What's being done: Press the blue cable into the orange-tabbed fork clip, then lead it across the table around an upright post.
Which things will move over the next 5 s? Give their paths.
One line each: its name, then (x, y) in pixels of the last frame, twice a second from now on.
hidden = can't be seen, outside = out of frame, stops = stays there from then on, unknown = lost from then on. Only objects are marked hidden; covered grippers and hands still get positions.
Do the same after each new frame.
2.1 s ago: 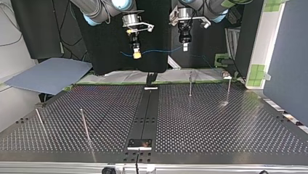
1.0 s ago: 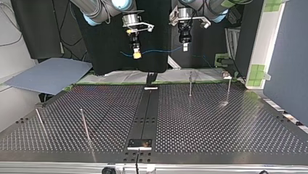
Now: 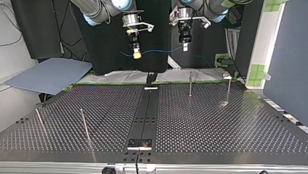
blue cable: (169, 51) (169, 51) (169, 51) (169, 51) (170, 51) (172, 51) (174, 50) (175, 48) (176, 46) (176, 47) (176, 49)
robot's left gripper: (185, 50) (185, 50) (185, 50) (185, 50) (185, 50) (185, 50) (185, 48) (186, 42) (187, 41) (191, 42) (194, 46)
robot's right gripper: (138, 55) (138, 55) (138, 55) (138, 55) (138, 55) (138, 55) (138, 55) (150, 51) (149, 46) (148, 51) (148, 55)

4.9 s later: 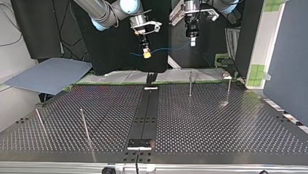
blue cable: (176, 49) (178, 50) (179, 56) (179, 60) (179, 65) (179, 68) (179, 69) (180, 71) (179, 72) (178, 75) (177, 76)
robot's left gripper: (193, 45) (197, 49) (200, 55) (203, 63) (200, 63) (200, 70) (200, 74) (202, 77) (200, 79) (203, 82) (203, 85)
robot's right gripper: (148, 54) (148, 56) (149, 60) (151, 64) (151, 66) (151, 69) (150, 69) (150, 70) (149, 70) (145, 75) (140, 79)

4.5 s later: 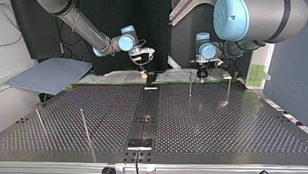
robot's left gripper: (203, 82) (203, 85) (204, 83) (208, 80) (204, 73) (202, 67) (199, 70) (199, 67) (195, 67) (192, 66) (191, 65)
robot's right gripper: (145, 75) (140, 79) stops

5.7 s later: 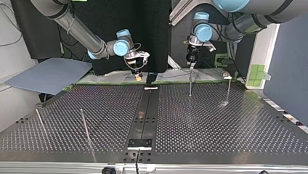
robot's left gripper: (190, 67) (182, 71) (177, 71) (180, 74) (182, 68) (180, 72) (180, 72) (180, 76) (180, 79) stops

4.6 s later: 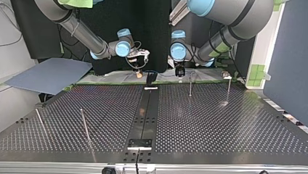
blue cable: (172, 75) (172, 76) (172, 76) (172, 75) (172, 76) (173, 76) (172, 77) (172, 77) (168, 80) (164, 88) (158, 98)
robot's left gripper: (181, 80) (180, 80) (180, 80) (180, 80) (181, 81) (182, 80) (182, 80) (181, 80) (177, 83) (170, 89) (167, 95)
robot's right gripper: (140, 74) (140, 74) (140, 74) (140, 73) (140, 73) (140, 73) (141, 73) (141, 72) (138, 77) (136, 86) (133, 97)

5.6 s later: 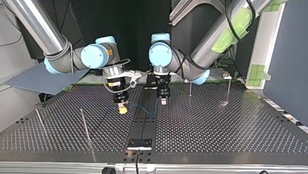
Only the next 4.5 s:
blue cable: (152, 110) (147, 116) (143, 123) (134, 129) (124, 133) (112, 134) (101, 133) (90, 131) (84, 135) (84, 127)
robot's left gripper: (164, 104) (160, 110) (159, 117) (153, 123) (147, 129) (136, 132) (124, 128) (116, 127) (108, 136) (110, 127)
robot's right gripper: (124, 108) (119, 112) (111, 116) (99, 122) (83, 125) (67, 126) (53, 126) (43, 126) (35, 125) (32, 123)

